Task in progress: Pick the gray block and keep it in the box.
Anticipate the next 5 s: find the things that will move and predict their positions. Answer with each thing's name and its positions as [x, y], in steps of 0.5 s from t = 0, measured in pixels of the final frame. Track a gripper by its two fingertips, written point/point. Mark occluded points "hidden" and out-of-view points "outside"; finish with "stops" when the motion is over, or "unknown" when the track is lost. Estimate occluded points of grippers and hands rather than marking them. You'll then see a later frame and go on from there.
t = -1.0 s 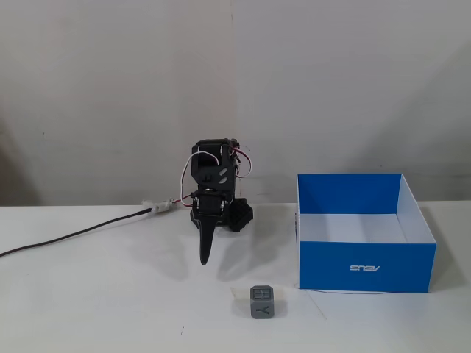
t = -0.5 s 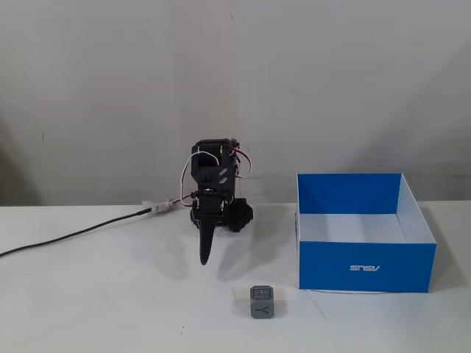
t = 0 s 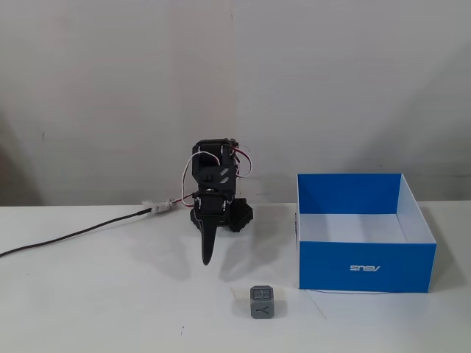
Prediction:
gray block: [262, 302] [262, 302] [262, 302] [260, 299] [250, 253] [306, 193] [339, 190] [361, 202] [383, 214] [387, 216] [387, 216]
gripper: [210, 264]/[210, 264] [229, 239]/[229, 239] [267, 270]/[273, 278] [264, 297]/[271, 312] [250, 268]/[251, 274] [307, 196]/[315, 196] [347, 170]/[371, 163] [314, 194]/[330, 191] [231, 238]/[230, 241] [198, 265]/[197, 267] [207, 259]/[207, 259]

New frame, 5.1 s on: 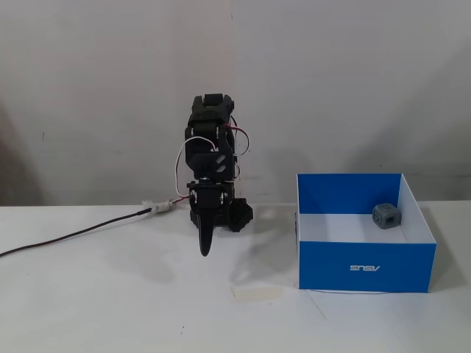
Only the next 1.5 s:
gripper: [209, 257]/[209, 257] [213, 258]/[213, 258] [218, 256]/[218, 256] [217, 265]/[217, 265]

